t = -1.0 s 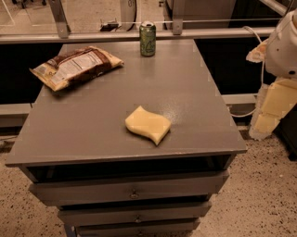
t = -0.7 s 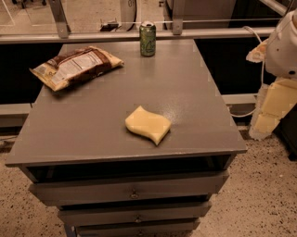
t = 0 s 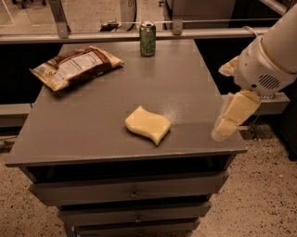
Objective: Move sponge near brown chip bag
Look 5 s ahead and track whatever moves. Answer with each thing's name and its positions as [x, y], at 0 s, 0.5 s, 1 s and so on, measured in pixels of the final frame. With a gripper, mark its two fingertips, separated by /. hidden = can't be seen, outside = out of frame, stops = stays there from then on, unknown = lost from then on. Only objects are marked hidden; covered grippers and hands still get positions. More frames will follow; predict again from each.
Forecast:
yellow sponge: [148, 125] [148, 125] [148, 125] [148, 125] [148, 125] [146, 122] [144, 118] [150, 104] [157, 91] [148, 82] [137, 73]
robot gripper: [217, 137]/[220, 71] [184, 141]/[193, 82] [161, 146]/[173, 92] [155, 144]/[168, 91] [149, 144]/[164, 93] [146, 139]/[156, 103] [146, 130]/[151, 109] [154, 116]/[158, 96] [161, 102]/[165, 82] [151, 92]/[155, 74] [140, 81]/[144, 65]

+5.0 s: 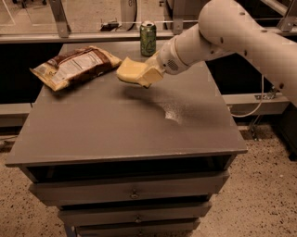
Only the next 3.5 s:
yellow sponge: [137, 73] [125, 69] [115, 69] [107, 70] [101, 71] [105, 79] [107, 83] [107, 83]
robot gripper: [140, 81]/[144, 65] [128, 78]/[132, 62] [118, 77]/[123, 61] [111, 78]/[115, 62] [104, 80]/[109, 63] [102, 88]/[114, 55] [103, 90]/[119, 51] [123, 88]/[140, 52]

